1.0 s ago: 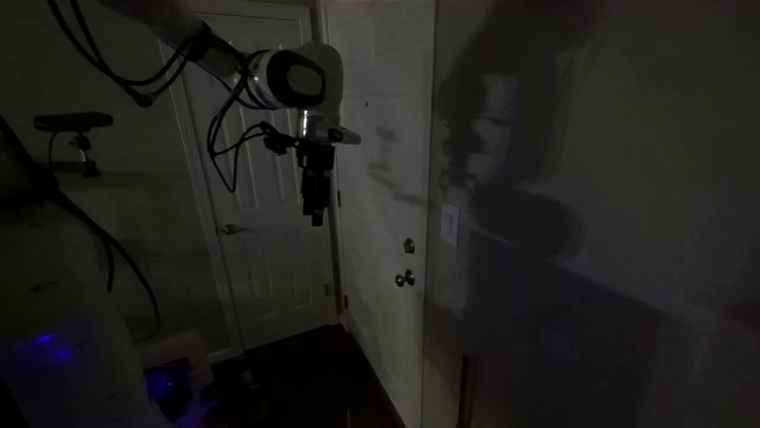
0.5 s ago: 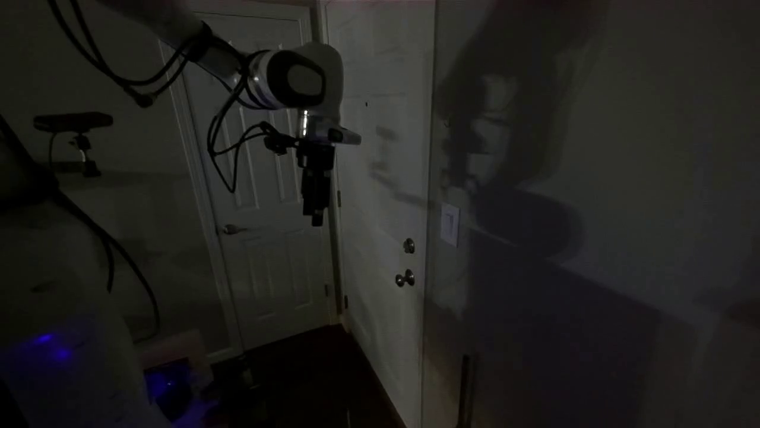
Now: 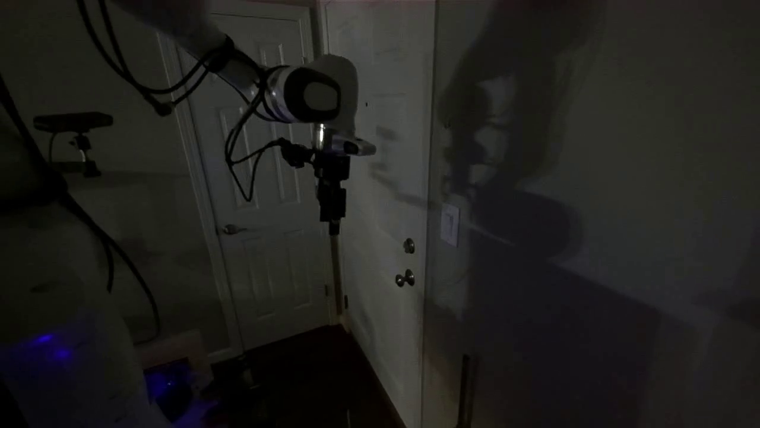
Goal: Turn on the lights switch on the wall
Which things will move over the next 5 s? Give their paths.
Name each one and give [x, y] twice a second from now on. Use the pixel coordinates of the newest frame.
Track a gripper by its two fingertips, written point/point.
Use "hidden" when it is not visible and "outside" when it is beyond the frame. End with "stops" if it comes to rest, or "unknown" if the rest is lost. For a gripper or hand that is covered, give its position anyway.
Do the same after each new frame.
gripper: [334, 234]/[326, 223] [388, 245]/[376, 232] [417, 243]/[405, 232] [424, 232]/[413, 222] [425, 232]/[414, 223] [429, 235]/[417, 226] [439, 239]/[433, 233] [452, 227]/[451, 227] [452, 227]/[451, 226] [433, 229]/[433, 229] [438, 228]/[438, 228]

